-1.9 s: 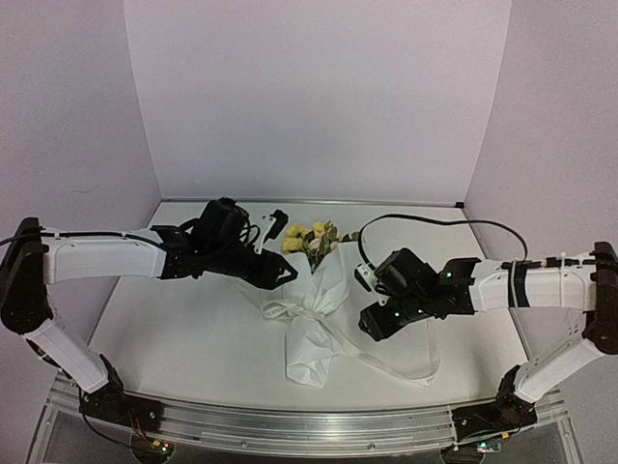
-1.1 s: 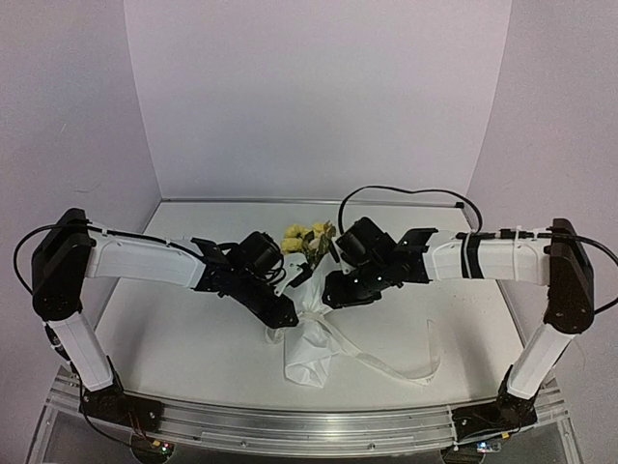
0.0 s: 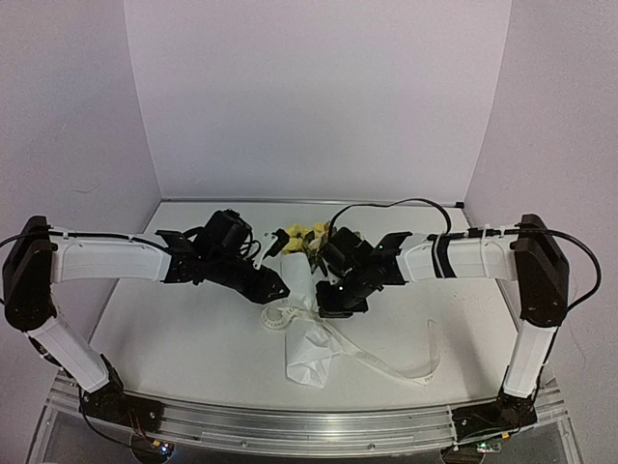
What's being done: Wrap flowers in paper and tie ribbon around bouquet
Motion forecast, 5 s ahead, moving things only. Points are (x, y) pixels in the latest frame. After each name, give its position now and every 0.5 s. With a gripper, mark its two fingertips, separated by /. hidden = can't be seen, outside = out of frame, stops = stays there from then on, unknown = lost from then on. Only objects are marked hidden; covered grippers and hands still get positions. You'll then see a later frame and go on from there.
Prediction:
cream printed ribbon: (341, 336) (341, 337) (341, 337) (343, 337) (342, 337) (341, 335) (342, 334) (342, 334) (341, 332) (340, 328) (338, 321)
robot's left gripper: (281, 290)/(288, 294) (299, 300)/(306, 303) (302, 311)/(305, 312) (300, 318)/(302, 319) (295, 301)/(300, 303) (307, 301)/(311, 303) (309, 306)/(313, 308) (312, 304)/(313, 304) (314, 300)/(314, 300) stops
robot's right gripper: (322, 315)/(322, 315) (318, 315)/(327, 314) (321, 319)/(322, 318) (325, 307)/(325, 307) (326, 320)/(326, 319) (318, 311)/(319, 311) (320, 307)/(320, 307) (321, 314)/(330, 308) (343, 324)/(359, 315) (362, 368)/(376, 356) (380, 352)/(380, 352)

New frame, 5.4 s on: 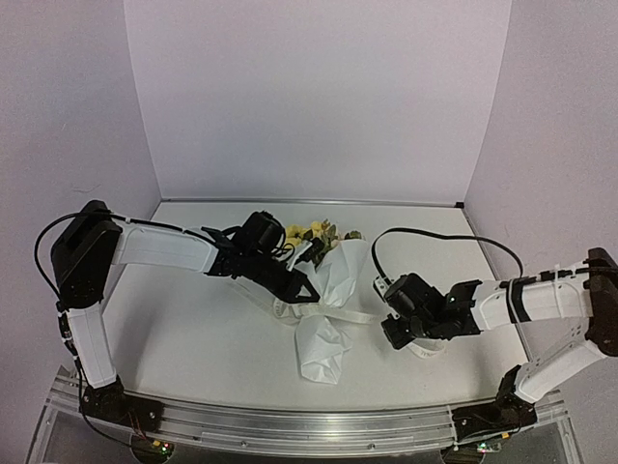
yellow flower bouquet in white paper: (323, 298) (322, 298) (321, 298) (319, 294) (320, 287) (319, 286) (319, 286) (319, 286) (320, 287) (321, 289) (313, 291)
robot's left gripper: (318, 299)/(318, 299) (316, 296)/(316, 296) (316, 296)/(316, 296) (316, 296)/(316, 296) (315, 293)/(315, 293) (312, 289)/(312, 289) (313, 281)/(313, 281) (316, 284)/(317, 284) (325, 294)/(325, 294) (322, 288)/(322, 288) (315, 295)/(316, 295)
robot's right gripper: (391, 324)/(391, 323) (360, 322)/(371, 316) (329, 321)/(342, 312) (322, 315)/(331, 309) (325, 303)/(328, 301) (330, 299)/(330, 299) (317, 298)/(318, 298) (316, 288)/(316, 288) (322, 293)/(322, 293) (319, 290)/(319, 290) (304, 293)/(304, 293)

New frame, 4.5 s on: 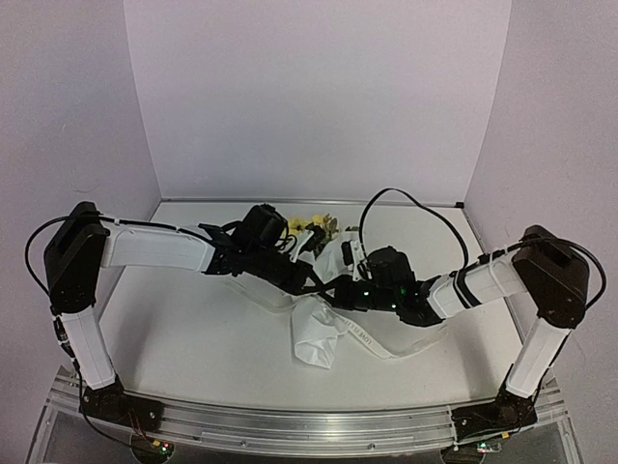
yellow flower bouquet in white paper: (321, 289) (313, 291) (315, 297) (319, 304) (323, 311) (323, 309) (322, 306) stops
cream printed ribbon: (333, 315) (337, 321) (337, 325) (337, 329) (336, 332) (337, 331) (337, 329) (338, 327) (335, 325) stops
robot's left gripper: (322, 288)/(322, 288) (315, 295)/(316, 295) (314, 318)/(314, 318) (326, 333)/(326, 333) (315, 310)/(316, 310) (321, 312)/(321, 312) (319, 316)/(319, 316) (320, 318)/(321, 318) (312, 308)/(322, 314) (297, 281)/(311, 289) (284, 278)/(294, 286)
robot's right gripper: (319, 290)/(319, 290) (304, 293)/(304, 293) (308, 306)/(308, 306) (333, 340)/(334, 340) (338, 337)/(338, 337) (328, 325)/(329, 325) (316, 315)/(316, 315) (316, 310)/(317, 310) stops

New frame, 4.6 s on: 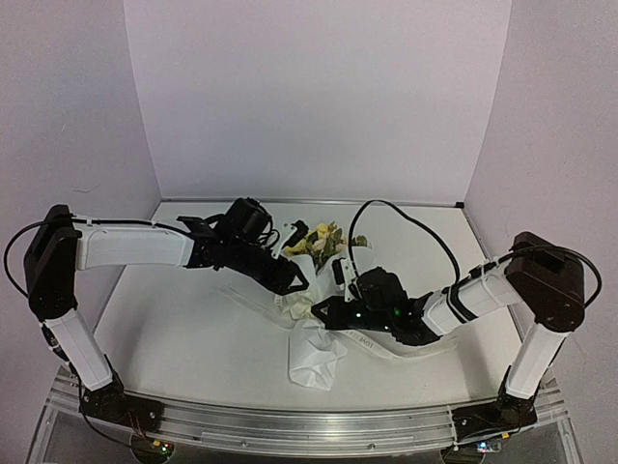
robot's left gripper: (293, 278)/(306, 286) (285, 279)/(294, 287) (291, 289)/(297, 298) (297, 287)/(302, 295) (293, 285)/(295, 288) (299, 282)/(302, 288) (298, 283)/(301, 290) (293, 288)/(297, 296) (301, 284)/(304, 293) (304, 292)/(305, 295) (305, 290)/(305, 290)

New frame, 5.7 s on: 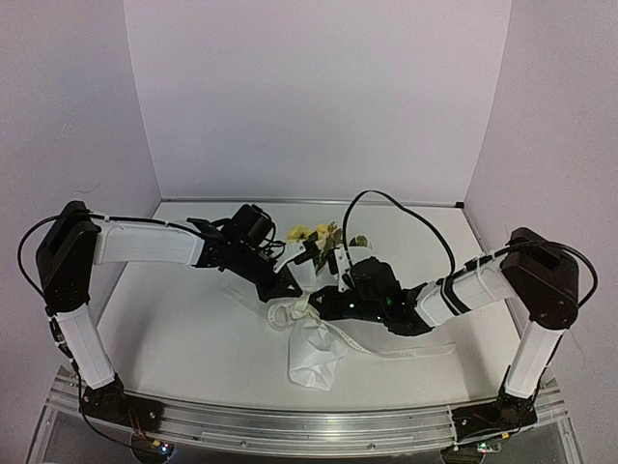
robot's left gripper: (300, 294)/(300, 294) (302, 297)/(302, 297) (309, 303)/(309, 303) (316, 309)/(319, 313) (309, 281)/(317, 292) (277, 255)/(286, 260) (287, 283)/(294, 287) (296, 280)/(303, 286) (297, 283)/(304, 289) (299, 288)/(304, 291) (302, 285)/(302, 286)

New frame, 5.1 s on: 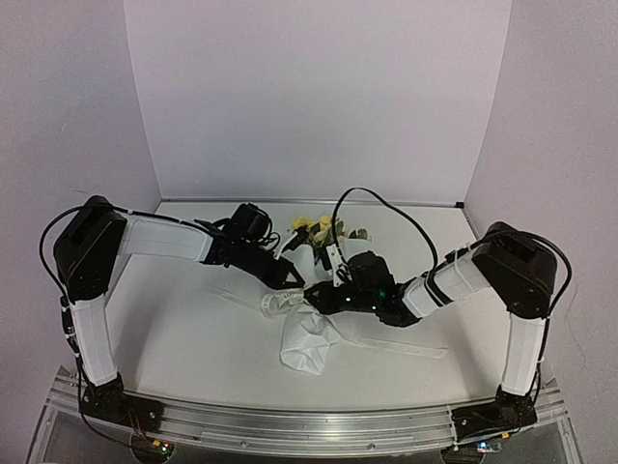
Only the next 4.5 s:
cream printed ribbon: (323, 318) (325, 315) (329, 316) (331, 314) (332, 315) (332, 315) (334, 317) (337, 320) stops
robot's left gripper: (303, 284)/(303, 284) (305, 276)/(305, 276) (318, 275)/(318, 276) (327, 277)/(327, 277) (321, 282)/(321, 282) (318, 281)/(318, 280) (306, 280)/(306, 280) (304, 283)/(304, 283) (309, 289)/(314, 290) (308, 288)/(309, 288)
robot's right gripper: (304, 294)/(307, 294) (309, 296)/(316, 294) (325, 293)/(334, 291) (344, 299)/(353, 297) (325, 304)/(337, 299) (314, 306)/(325, 301) (335, 309)/(335, 309) (347, 324)/(348, 324) (346, 322)/(346, 322) (347, 327)/(347, 327)

